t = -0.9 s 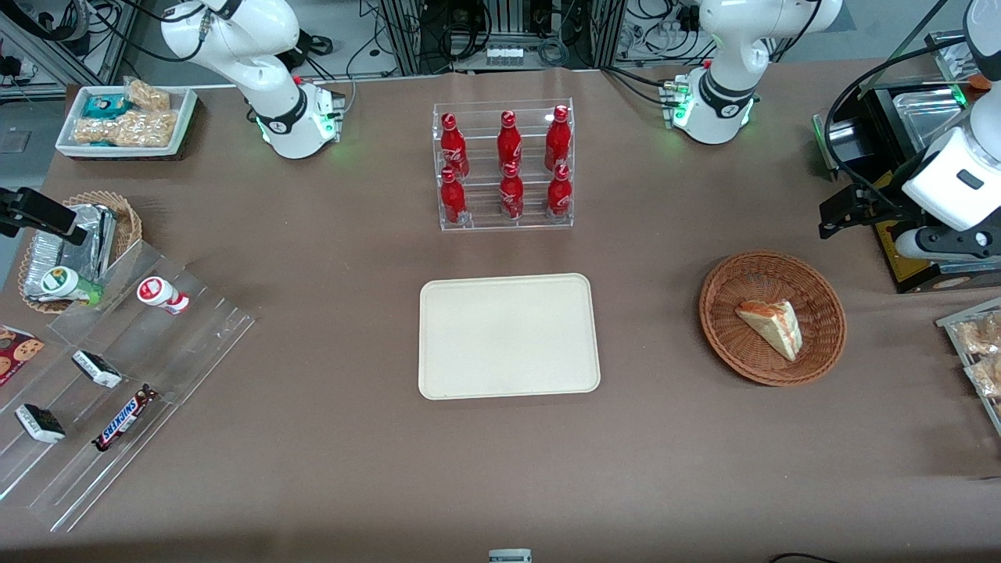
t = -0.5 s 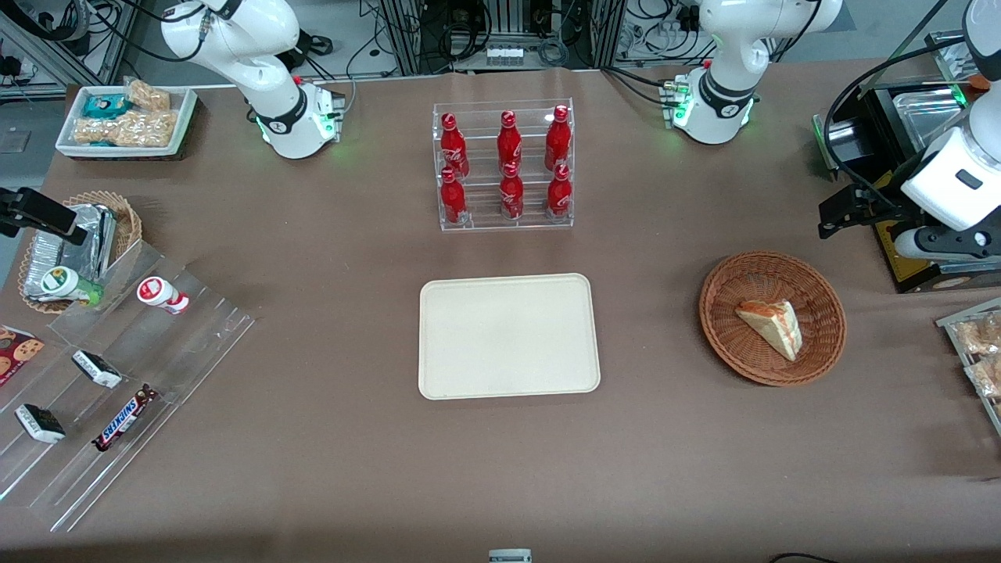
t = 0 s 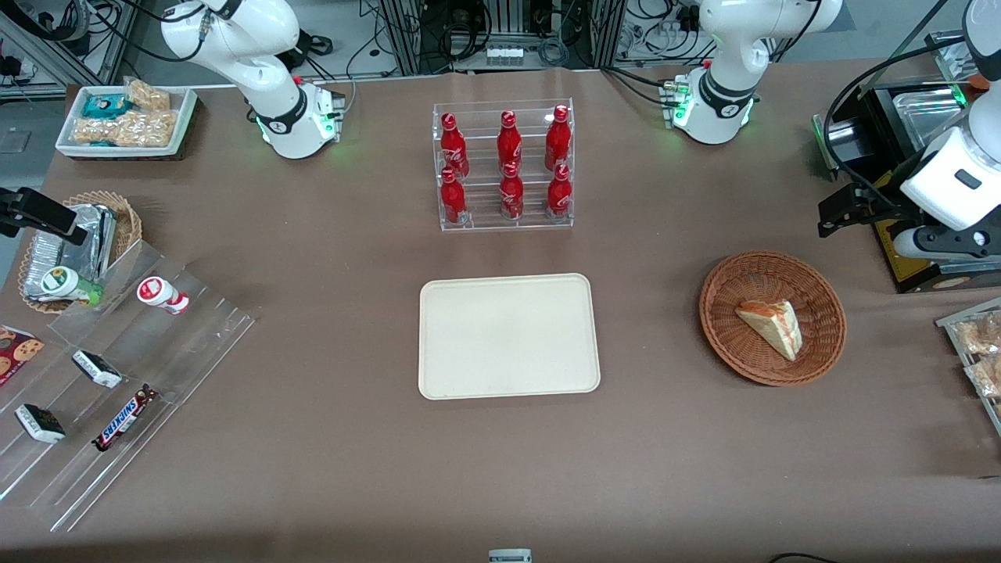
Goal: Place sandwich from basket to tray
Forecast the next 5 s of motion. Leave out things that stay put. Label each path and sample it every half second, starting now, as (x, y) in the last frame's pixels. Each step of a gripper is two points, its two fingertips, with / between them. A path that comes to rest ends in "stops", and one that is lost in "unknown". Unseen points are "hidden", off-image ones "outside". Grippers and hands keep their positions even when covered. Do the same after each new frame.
triangular sandwich: (773, 327) (773, 327) (773, 327) (773, 327) (773, 327) (756, 326) (681, 324) (606, 322) (538, 321) (509, 321) (508, 330)
gripper: (823, 231)/(889, 233) (815, 235)/(877, 235) (790, 283)/(843, 282) (776, 309)/(820, 297) (772, 333)/(797, 301) (778, 328)/(787, 313) (752, 326)/(757, 318) (628, 309)/(636, 304) (538, 301)/(544, 299) (506, 303)/(512, 302) (513, 314)/(518, 313)

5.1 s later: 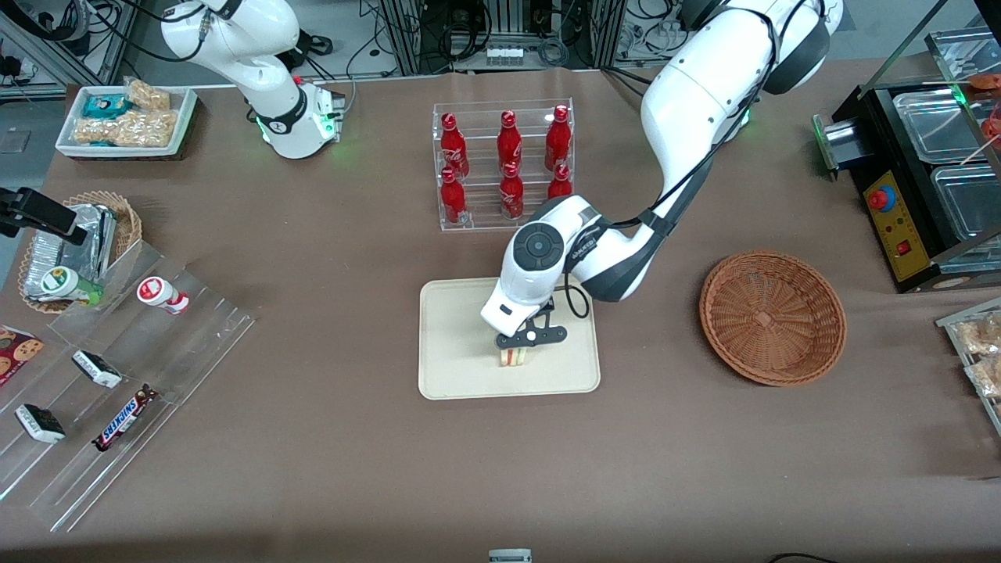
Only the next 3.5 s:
gripper: (514, 320)/(520, 320) (498, 327)/(530, 323) (523, 308)/(572, 298) (620, 328)/(670, 312) (688, 311)/(741, 294) (770, 269)/(831, 266) (831, 247)/(898, 253) (821, 232)/(884, 239)

